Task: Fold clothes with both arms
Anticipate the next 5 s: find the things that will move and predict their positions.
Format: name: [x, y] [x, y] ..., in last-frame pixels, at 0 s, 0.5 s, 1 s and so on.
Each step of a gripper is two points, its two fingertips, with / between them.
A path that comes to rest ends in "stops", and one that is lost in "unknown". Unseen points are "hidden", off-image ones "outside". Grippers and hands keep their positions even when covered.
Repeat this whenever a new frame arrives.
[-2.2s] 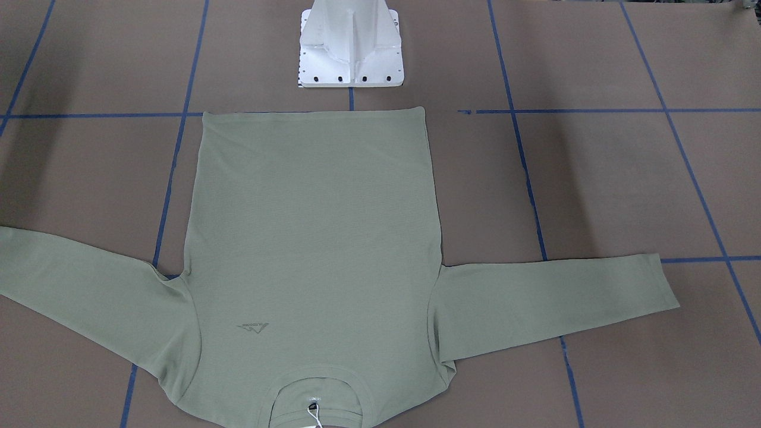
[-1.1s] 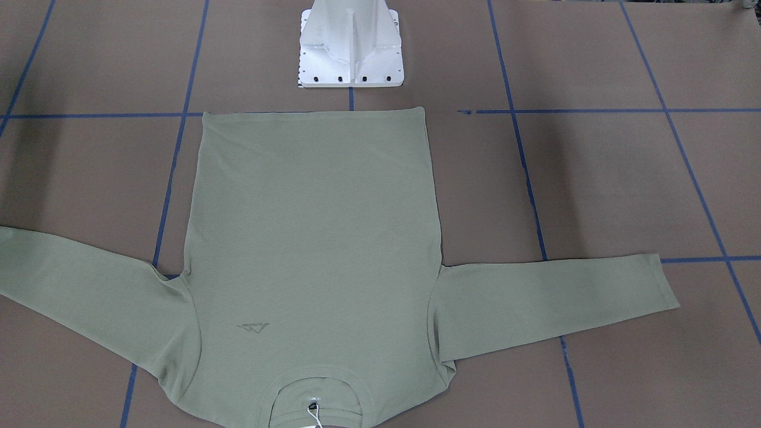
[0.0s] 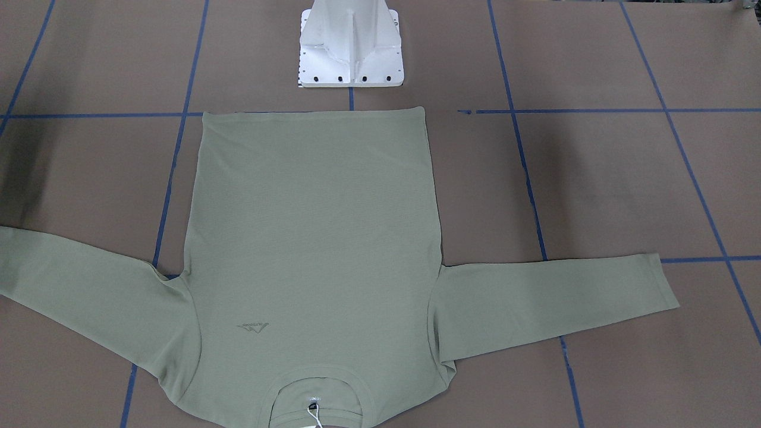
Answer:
olive green long-sleeve shirt: [314, 278] [314, 278] [314, 278] [314, 278] [314, 278] [314, 278] [315, 278] [323, 278] [330, 278] [339, 278] [350, 277]
robot's right gripper: outside outside outside outside outside outside outside outside [78, 270]/[77, 270] [223, 277]/[221, 277] [355, 270]/[353, 270]

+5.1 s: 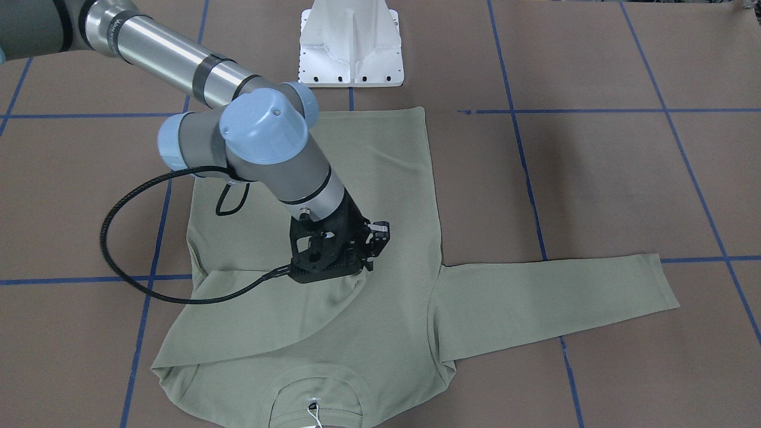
robot's left gripper: outside outside outside outside [740, 236]/[695, 233] [694, 261]/[652, 262] [690, 283]/[649, 286] [689, 285]/[649, 289] [689, 284]/[649, 287] [686, 283]/[647, 286] [678, 281]/[639, 284]
robot's right gripper: [369, 267]/[368, 267] [403, 254]/[402, 254] [448, 253]/[430, 259] [457, 246]/[410, 256] [377, 247]/[326, 248] [216, 255]/[162, 258] [123, 238]/[67, 243] [101, 230]/[46, 235] stops

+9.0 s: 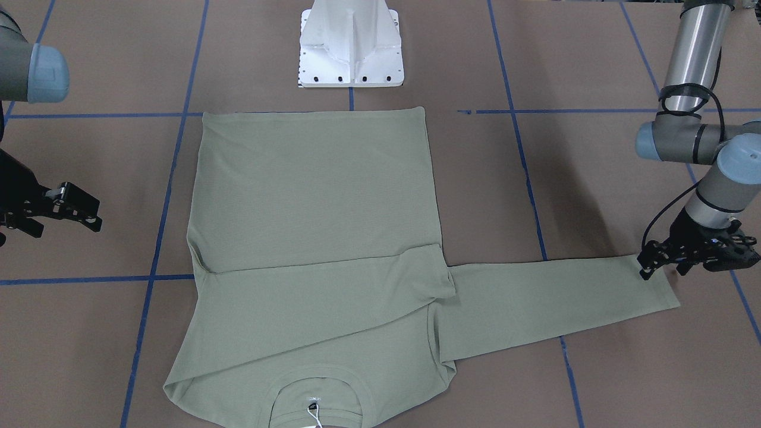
olive green long-sleeve shirt: [354, 276] [354, 276] [354, 276] [354, 276] [354, 276] [350, 276] [341, 275] [330, 274] [320, 272] [316, 271] [314, 271]
robot's left gripper: [677, 274]/[643, 277] [674, 275]/[645, 278] [665, 277]/[651, 280] [657, 279]/[656, 279] [659, 285]/[658, 285] [654, 311]/[652, 312] [580, 313]/[578, 314] [435, 272]/[434, 272] [310, 241]/[309, 242] [261, 226]/[260, 226] [241, 220]/[240, 221]
robot's right gripper: [98, 226]/[44, 232] [98, 226]/[44, 232] [98, 226]/[44, 232] [98, 226]/[43, 232] [84, 218]/[30, 223] [49, 197]/outside [19, 187]/outside stops

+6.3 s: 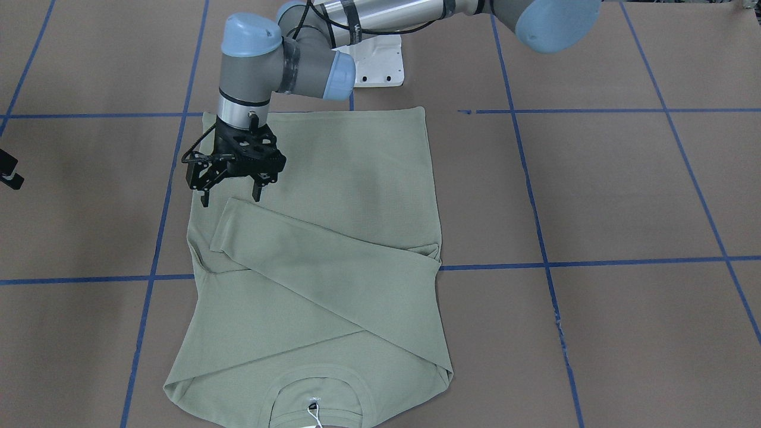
robot's left gripper: [255, 200]/[208, 204] [316, 192]/[269, 192] [398, 170]/[352, 163] [423, 162]/[379, 152] [431, 154]/[387, 144] [430, 147]/[385, 136] [430, 142]/[384, 129] [429, 139]/[384, 126] [429, 138]/[383, 126] [429, 142]/[384, 131] [419, 129]/[379, 125]
robot's right gripper: [20, 184]/outside [56, 168]/[8, 168] [114, 155]/[71, 156] [190, 134]/[151, 135] [227, 125]/[189, 126] [224, 130]/[187, 129] [226, 125]/[191, 124] [222, 127]/[197, 126] [214, 125]/[206, 125] [211, 123]/[210, 123] [222, 111]/[221, 111]

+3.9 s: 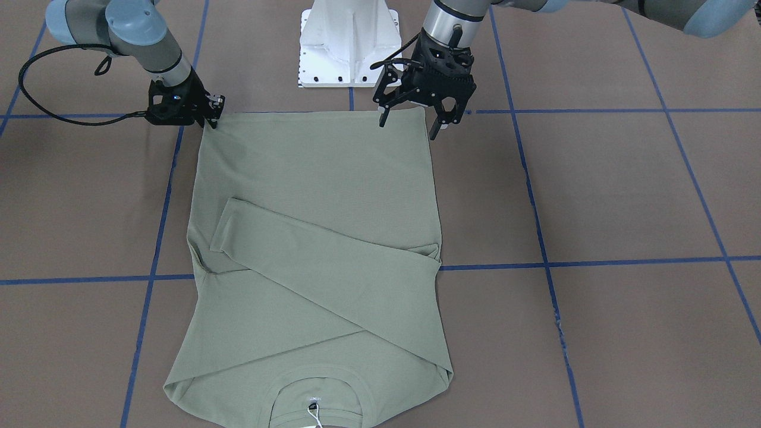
robot's left gripper: [429, 138]/[383, 126] [429, 139]/[384, 127] [419, 134]/[378, 127] [431, 128]/[394, 127] [437, 123]/[404, 125] [435, 121]/[405, 123] [434, 121]/[406, 123] [433, 120]/[407, 122] [431, 118]/[407, 120] [426, 117]/[409, 118] [418, 115]/[414, 115]
robot's right gripper: [216, 125]/[204, 125] [210, 124]/[208, 124] [219, 115]/[218, 115] [224, 108]/[223, 108] stops

